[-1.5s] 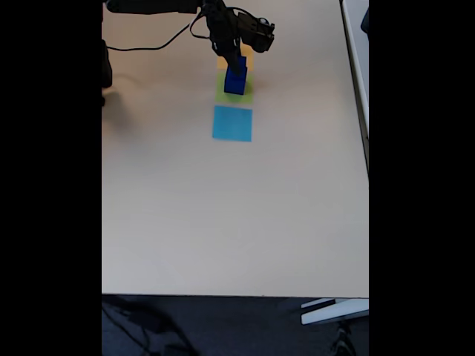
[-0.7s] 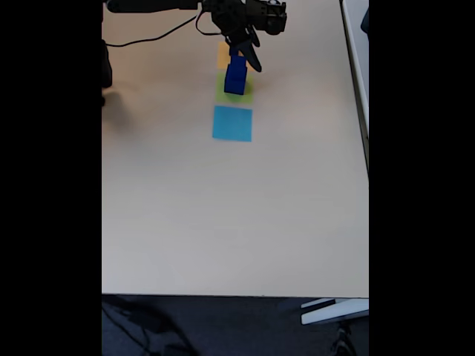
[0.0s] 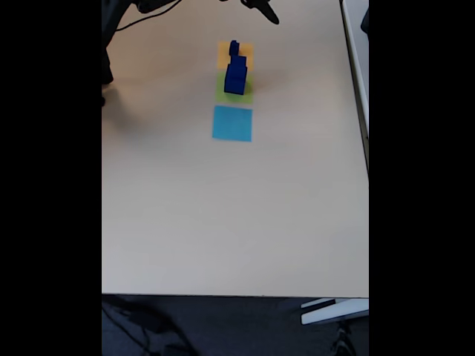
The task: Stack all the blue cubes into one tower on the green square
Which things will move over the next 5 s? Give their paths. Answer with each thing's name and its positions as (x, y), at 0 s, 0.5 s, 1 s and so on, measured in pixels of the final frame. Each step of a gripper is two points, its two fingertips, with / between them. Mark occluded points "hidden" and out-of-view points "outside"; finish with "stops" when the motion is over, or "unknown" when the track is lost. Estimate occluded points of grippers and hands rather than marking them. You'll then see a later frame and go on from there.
gripper: (273, 2)/(281, 23) (255, 14)/(261, 35) (246, 27)/(254, 47) (240, 30)/(247, 46) (243, 31)/(250, 48) (243, 31)/(250, 48) (240, 37)/(246, 52) (238, 39)/(245, 54) (239, 41)/(245, 56) (238, 43)/(244, 57) (237, 44)/(241, 53)

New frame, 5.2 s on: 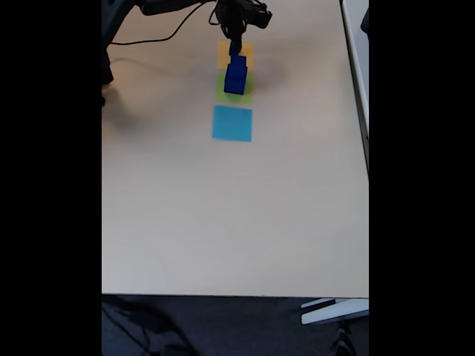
tiny blue cube: (235, 44) hidden hidden hidden hidden hidden hidden hidden hidden hidden (232, 125)
gripper: (237, 44)/(239, 51) (236, 45)/(236, 47) (237, 43)/(238, 45) (254, 25)/(255, 26) (261, 53)/(261, 55) (244, 99)/(244, 100) (241, 117)/(241, 119) (234, 125)/(234, 127) (234, 125)/(235, 131) (245, 112)/(247, 123) (278, 72)/(282, 84)

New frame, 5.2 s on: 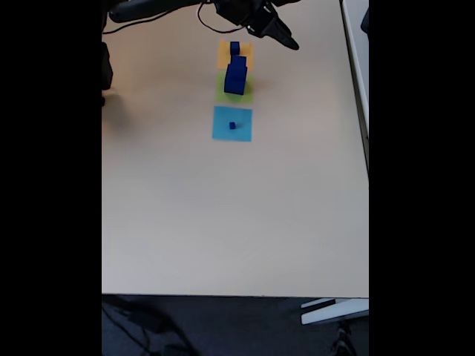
small blue cube: (235, 49) (235, 49) (235, 49) (235, 49) (235, 49) (235, 49) (234, 49) (231, 48) (249, 33) (261, 38) (254, 45)
gripper: (293, 36)/(299, 47) (289, 1)/(303, 15) (266, 6)/(280, 29) (246, 17)/(255, 43) (237, 36)/(243, 62) (236, 42)/(241, 66) (234, 48)/(236, 56) (233, 49)/(234, 53) (252, 31)/(253, 36) (265, 37)/(267, 41) (251, 47)/(251, 52)

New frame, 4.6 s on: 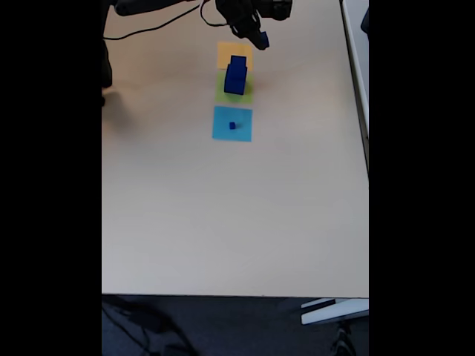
small blue cube: (263, 40) (252, 46) (242, 52) (239, 54) stops
gripper: (263, 41)/(264, 46) (248, 47)/(248, 53) (241, 53)/(241, 59) (240, 55)/(239, 60) (240, 56)/(239, 61) (240, 55)/(240, 61) (242, 55)/(241, 60) (242, 55)/(241, 61) (241, 57)/(241, 62) (241, 57)/(241, 63) (241, 57)/(241, 67)

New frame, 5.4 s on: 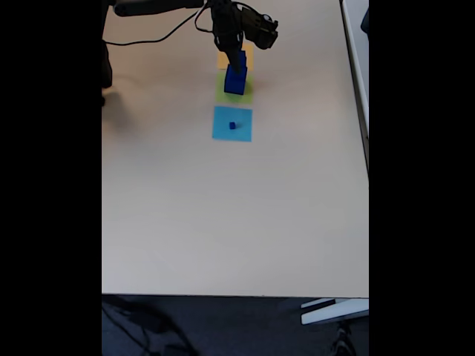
gripper: (241, 57)/(240, 74) (254, 47)/(254, 67) (278, 38)/(282, 58) (259, 88)/(263, 105) (243, 99)/(248, 116) (235, 112)/(240, 128) (237, 116)/(241, 131) (234, 121)/(237, 135) (234, 121)/(235, 125) (233, 120)/(233, 122) (243, 102)/(243, 104)

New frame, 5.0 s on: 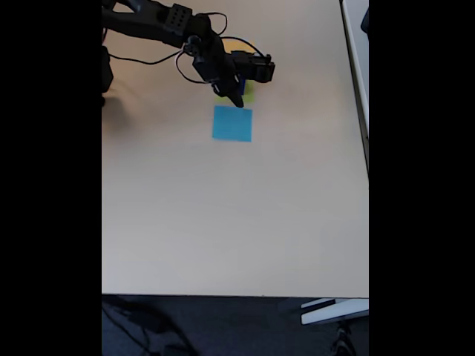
gripper: (243, 102)/(243, 104) (258, 52)/(258, 54) (251, 42)/(252, 44) (246, 46)/(246, 48) (243, 50)/(243, 52) stops

